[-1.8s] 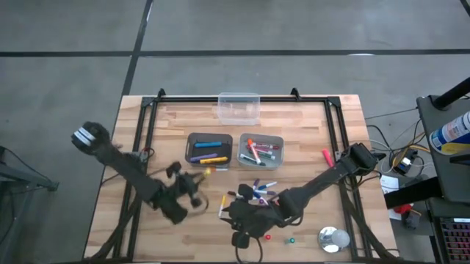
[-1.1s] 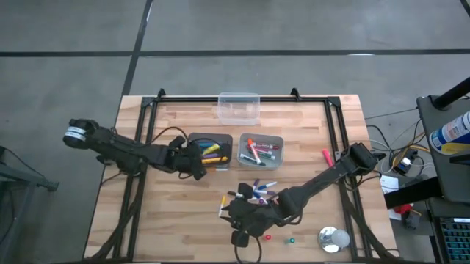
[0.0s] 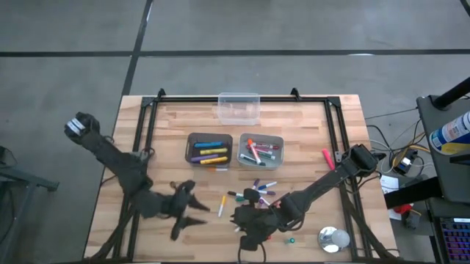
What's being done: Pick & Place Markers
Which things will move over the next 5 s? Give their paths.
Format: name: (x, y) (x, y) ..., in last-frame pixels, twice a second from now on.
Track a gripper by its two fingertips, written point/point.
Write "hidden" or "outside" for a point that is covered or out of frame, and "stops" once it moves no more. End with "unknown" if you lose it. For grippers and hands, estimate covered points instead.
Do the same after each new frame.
yellow marker: hidden hidden hidden hidden hidden hidden (222, 232) (215, 228) (212, 227) (211, 224) (213, 220)
robot's left gripper: (209, 209)/(207, 220) (206, 233)/(202, 245) (207, 235)/(203, 246) (207, 235)/(203, 246) (207, 235)/(203, 246) (207, 234)/(203, 245) (209, 225)/(207, 236) (210, 224)/(208, 235) (211, 223)/(210, 230) (211, 224)/(211, 228) (211, 221)/(210, 225)
robot's right gripper: (231, 221)/(232, 218) (236, 228)/(237, 222) (241, 234)/(242, 224) (241, 233)/(243, 224) (242, 231)/(243, 227) (237, 230)/(237, 226) (222, 236)/(222, 232) (215, 231)/(215, 226) (215, 230)/(215, 226) (215, 233)/(215, 224) (218, 225)/(220, 214)

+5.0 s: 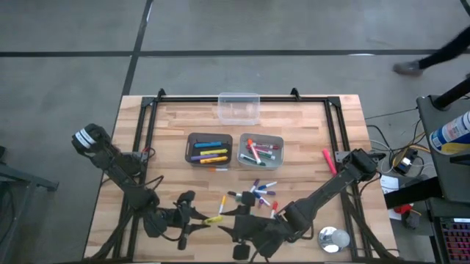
yellow marker: (213, 220) (210, 174) (212, 152) stops
purple marker: (261, 202) hidden hidden (261, 202) hidden hidden hidden hidden hidden hidden (250, 194)
robot's left gripper: (211, 221)/(210, 225) (207, 176)/(209, 180) (204, 155)/(206, 158) (210, 157)/(214, 163) (223, 199)/(222, 209) (202, 243)/(196, 255) stops
robot's right gripper: (218, 225)/(220, 214) (222, 224)/(225, 213) (223, 226)/(225, 215) (224, 229)/(226, 218) (236, 232)/(237, 222) (241, 217)/(243, 210) (254, 196)/(258, 191) (255, 203)/(263, 194) (259, 205)/(267, 197) (260, 205)/(264, 200) (259, 202)/(260, 200)

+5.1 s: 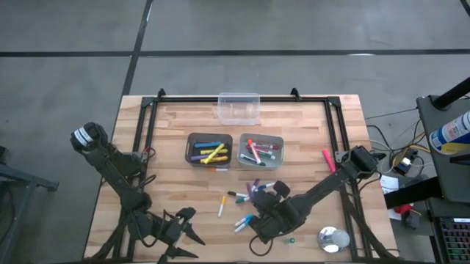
purple marker: (250, 194) hidden hidden hidden (244, 186) hidden (226, 184) (208, 168) (208, 147) (212, 156) (214, 162)
robot's right gripper: (258, 201)/(259, 200) (258, 200)/(258, 200) (236, 201)/(238, 197) (241, 190)/(246, 184) (243, 194)/(248, 189) (242, 194)/(245, 191) (227, 190)/(229, 187) (209, 172)/(211, 169) (209, 150)/(211, 148) (206, 156)/(211, 150) (206, 174)/(209, 166)

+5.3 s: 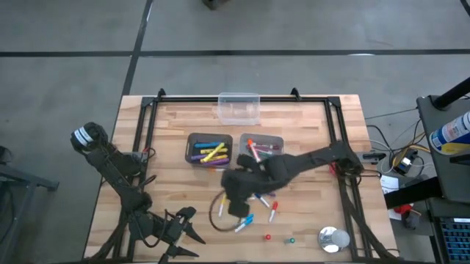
red marker: (267, 238) hidden hidden hidden hidden (233, 231) (221, 225) (218, 219) (216, 191) (213, 160) (209, 151)
robot's left gripper: (204, 244)/(198, 256) (204, 244)/(198, 256) (204, 244)/(198, 256) (204, 244)/(198, 256) (204, 243)/(199, 255) (209, 232)/(206, 244) (218, 216)/(217, 228) (220, 216)/(219, 221) (215, 192)/(216, 196) (207, 157)/(209, 160) (206, 145)/(208, 148)
robot's right gripper: (229, 193)/(231, 186) (253, 236)/(254, 228) (265, 243)/(266, 235) (268, 240)/(269, 233) (262, 237)/(263, 234) (237, 233)/(237, 229) (227, 227)/(227, 223) (224, 221)/(224, 217) (234, 223)/(235, 213) (238, 233)/(240, 222) (240, 234)/(241, 222)

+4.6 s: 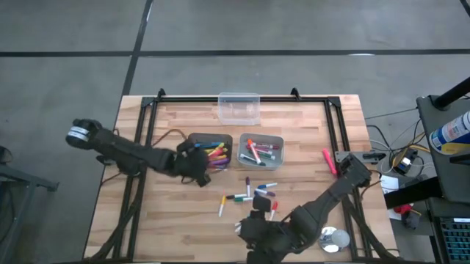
red marker: (213, 153) (208, 150) (204, 148) stops
robot's left gripper: (208, 157)/(210, 159) (206, 146)/(208, 149) (209, 147)/(213, 152) (222, 161)/(225, 168) (222, 201)/(221, 210) (218, 211)/(215, 221) (218, 211)/(215, 221) (218, 211)/(215, 221) (217, 211)/(215, 221) (217, 203)/(217, 212) (223, 207)/(221, 217)
robot's right gripper: (239, 234)/(240, 223) (240, 233)/(242, 222) (256, 233)/(256, 222) (278, 230)/(280, 221) (289, 240)/(291, 232) (291, 246)/(294, 236) (292, 245)/(294, 235) (289, 243)/(290, 238) (290, 243)/(291, 240) (268, 233)/(269, 230) (241, 218)/(241, 214)

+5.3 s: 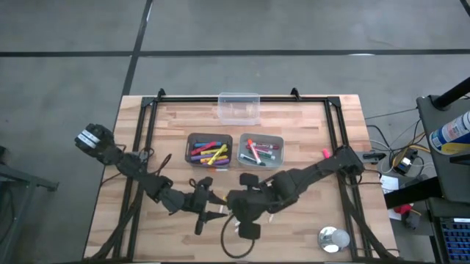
robot's left gripper: (228, 204)/(227, 214) (233, 201)/(232, 211) (232, 204)/(232, 207) (217, 165)/(219, 168) (208, 146)/(210, 150) (204, 145)/(206, 148) (200, 140)/(205, 144) (215, 169)/(217, 175) (212, 210)/(211, 219) (212, 211)/(210, 219) (216, 183)/(217, 191)
robot's right gripper: (235, 211)/(235, 208) (228, 209)/(229, 205) (228, 209)/(228, 203) (230, 224)/(230, 215) (234, 235)/(233, 227) (234, 235)/(233, 227) (235, 234)/(234, 227) (247, 229)/(247, 223) (258, 216)/(258, 213) (272, 217)/(273, 214) (276, 215)/(277, 212)

